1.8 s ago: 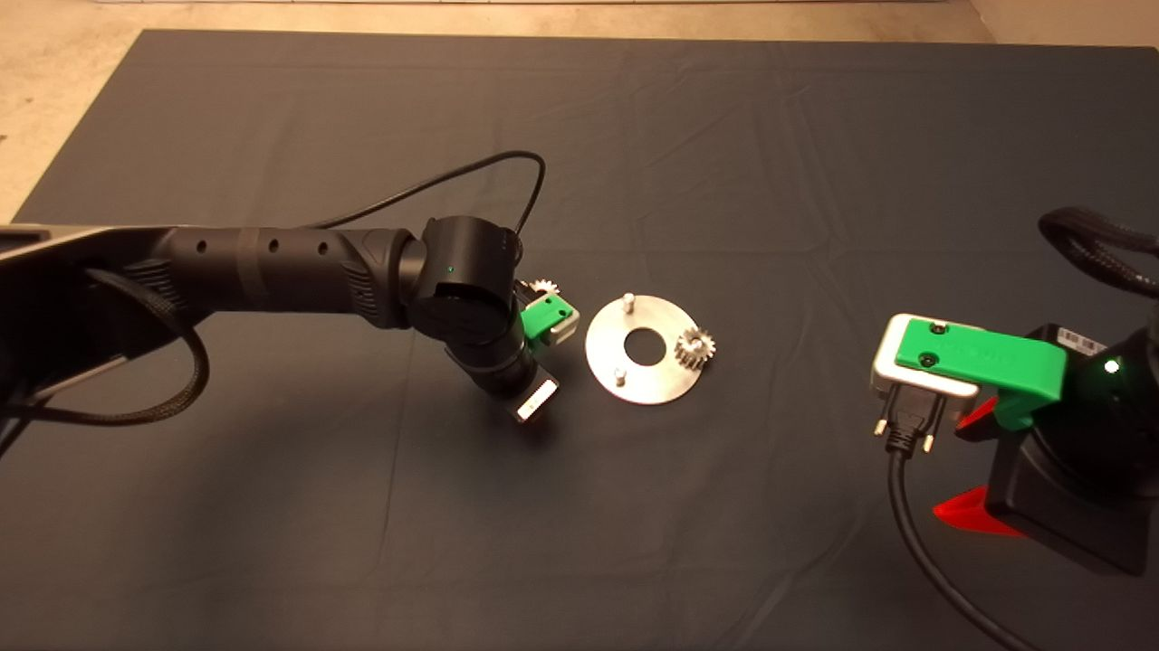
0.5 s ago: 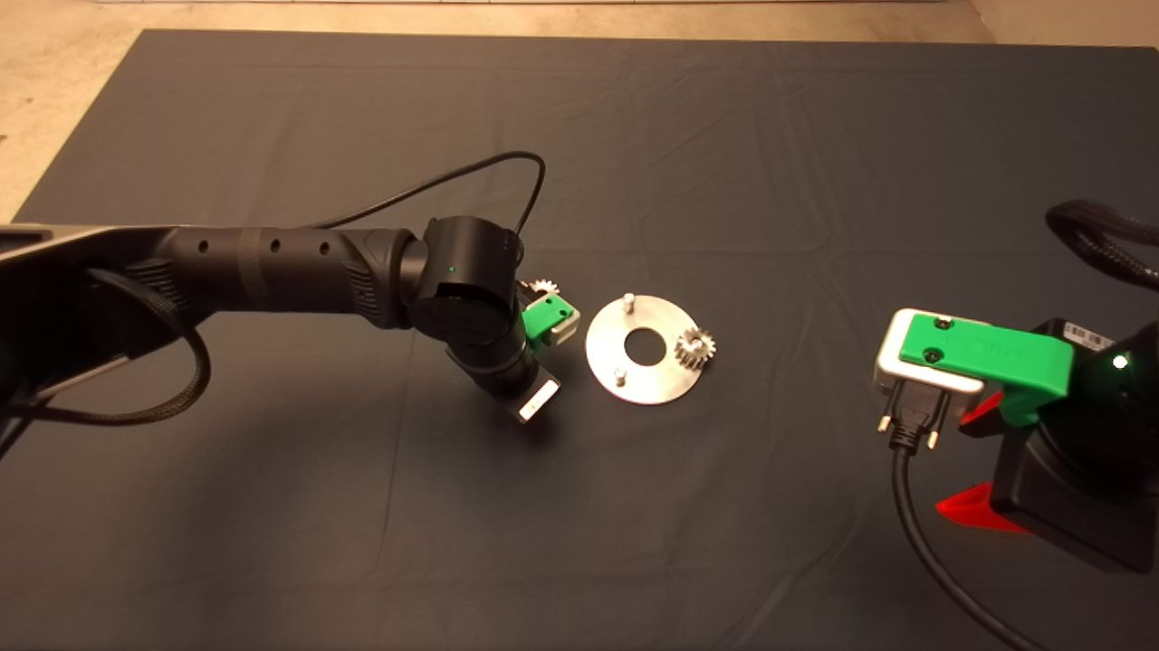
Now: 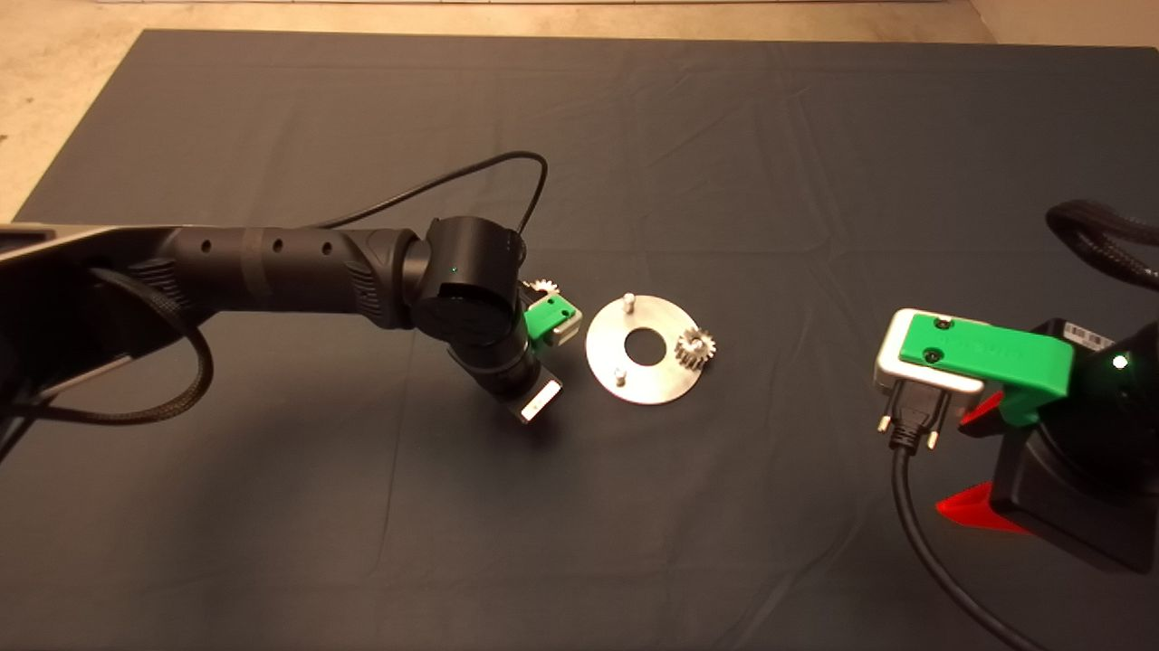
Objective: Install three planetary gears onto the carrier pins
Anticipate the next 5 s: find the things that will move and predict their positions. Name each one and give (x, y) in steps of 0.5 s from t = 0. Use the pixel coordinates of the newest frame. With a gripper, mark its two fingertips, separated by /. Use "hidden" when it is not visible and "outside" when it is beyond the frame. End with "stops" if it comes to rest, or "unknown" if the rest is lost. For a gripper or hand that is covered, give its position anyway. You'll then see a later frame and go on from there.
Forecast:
robot's left gripper: (508, 386)/(534, 408) (516, 388)/(538, 407) (518, 388)/(540, 407) (520, 389)/(539, 405) (525, 394)/(544, 410) (536, 369)/(555, 385) (570, 363)/(588, 380) (595, 368)/(614, 386) (598, 366)/(618, 384) (601, 365)/(620, 383) (609, 361)/(628, 379)
robot's right gripper: (953, 508)/(972, 442) (954, 504)/(973, 437) (955, 505)/(974, 438) (957, 503)/(977, 435) (958, 502)/(977, 435) (960, 495)/(980, 427) (962, 491)/(983, 424) (967, 494)/(987, 426) (988, 529)/(1004, 457) (978, 603)/(986, 530) (979, 607)/(986, 533)

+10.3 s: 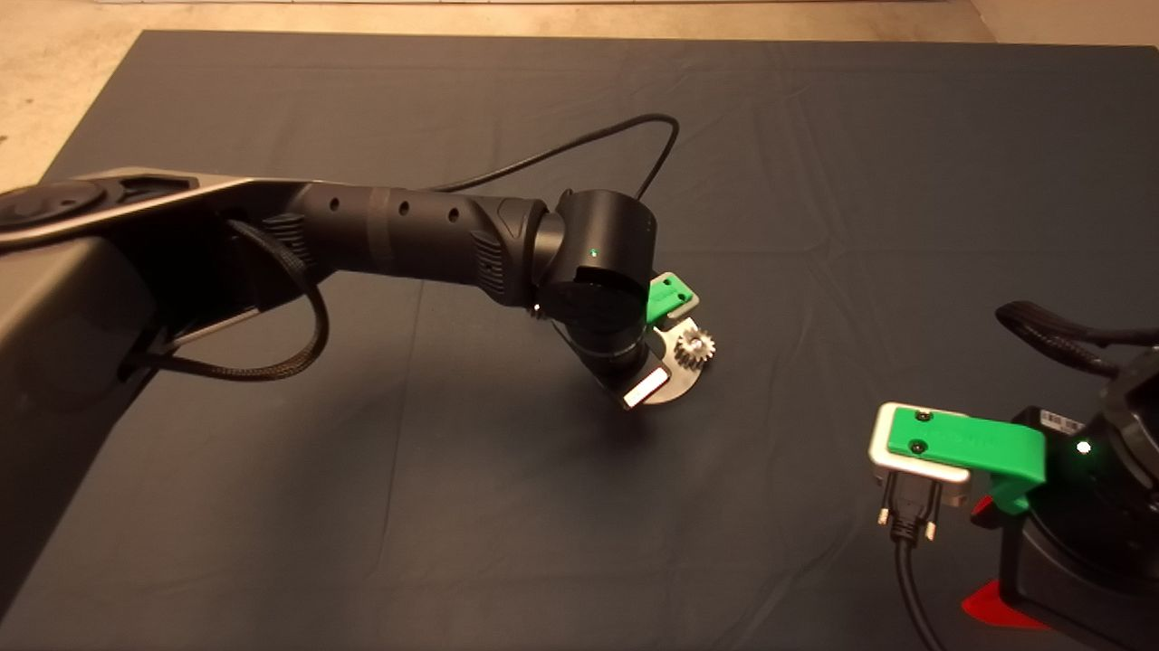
robot's left gripper: (608, 368)/(624, 385) (609, 369)/(625, 386) (611, 370)/(627, 387) (612, 375)/(628, 392) (614, 389)/(630, 406) (612, 388)/(631, 407) (608, 385)/(633, 411) (604, 384)/(638, 419) (599, 379)/(639, 421) (593, 357)/(633, 399) (577, 322)/(614, 361)

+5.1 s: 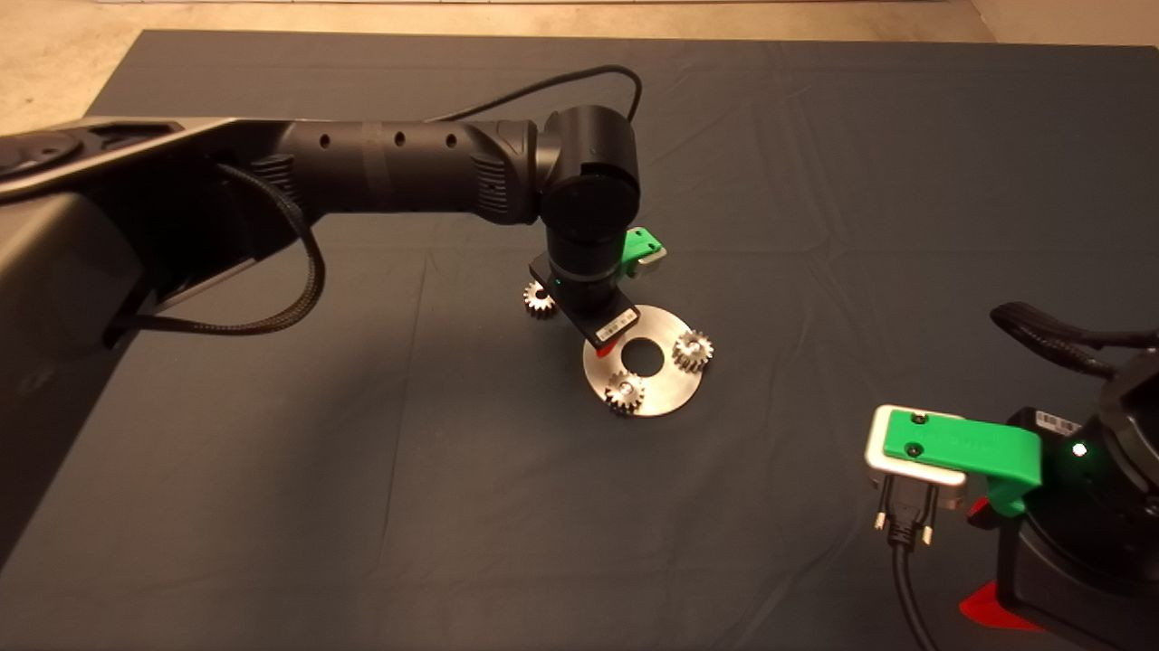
robot's left gripper: (569, 313)/(606, 351) (550, 298)/(584, 335) (533, 287)/(567, 323) (521, 271)/(555, 307) (516, 265)/(550, 301) (515, 264)/(550, 299) (520, 266)/(556, 301) (520, 267)/(556, 301) (521, 271)/(557, 305) (521, 277)/(558, 310) (521, 282)/(559, 314)

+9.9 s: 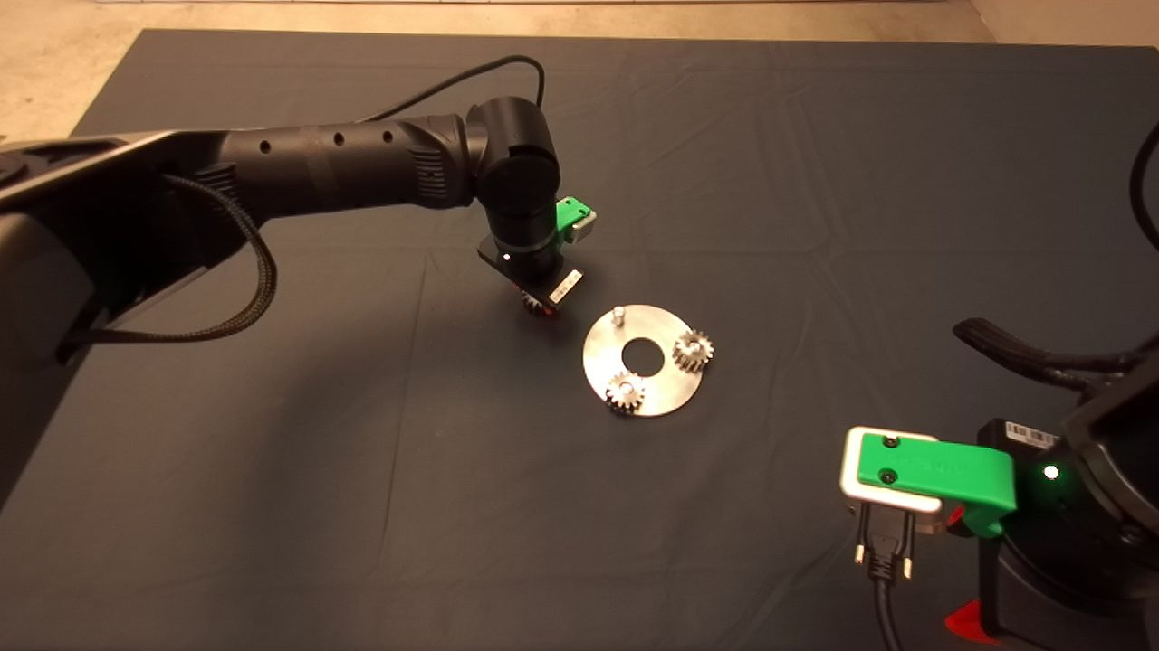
small silver gear: (541, 297) (541, 298) (561, 269) (587, 280) (605, 288) (622, 295) (632, 303) (639, 305) (638, 296) (634, 310) (629, 304)
robot's left gripper: (531, 293)/(550, 306) (531, 297)/(548, 309) (552, 264)/(570, 278) (576, 269)/(595, 285) (595, 285)/(615, 300) (613, 284)/(634, 299) (633, 284)/(654, 297) (632, 300)/(652, 313) (628, 288)/(648, 301) (626, 303)/(646, 316) (621, 295)/(640, 308)

